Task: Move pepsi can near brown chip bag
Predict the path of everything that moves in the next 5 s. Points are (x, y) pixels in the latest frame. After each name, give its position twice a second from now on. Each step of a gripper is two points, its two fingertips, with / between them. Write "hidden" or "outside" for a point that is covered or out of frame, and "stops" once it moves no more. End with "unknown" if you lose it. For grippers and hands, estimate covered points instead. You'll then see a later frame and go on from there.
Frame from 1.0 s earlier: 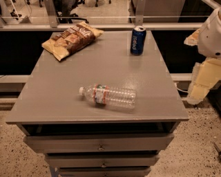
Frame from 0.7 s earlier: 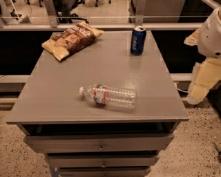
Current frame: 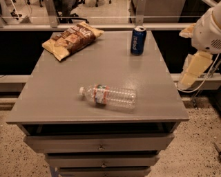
blue pepsi can: (138, 41) (138, 41) (138, 41) (138, 41) (138, 41) (138, 41) (138, 40) (138, 38) (141, 34) (131, 30) (118, 30)
robot gripper: (181, 87)/(180, 34) (171, 67)/(176, 22) (160, 57)/(170, 20) (148, 54)/(162, 24) (136, 53)/(150, 28) (128, 51)/(141, 30) (129, 46)/(137, 33) (131, 41)/(136, 34) (133, 37)/(138, 30) (122, 33)/(127, 27) (110, 33)/(115, 27)

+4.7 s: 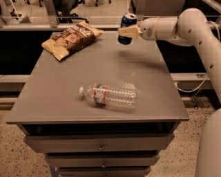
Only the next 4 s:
blue pepsi can: (127, 29) (114, 31) (101, 33) (90, 35) (87, 38) (85, 40) stops
robot gripper: (119, 31)/(124, 26) (106, 34)/(110, 27) (93, 36)/(96, 29) (82, 39)/(86, 31) (79, 41)/(83, 34) (76, 44)/(81, 33) (74, 49)/(82, 27) (90, 45)/(99, 29) (107, 40)/(117, 30)

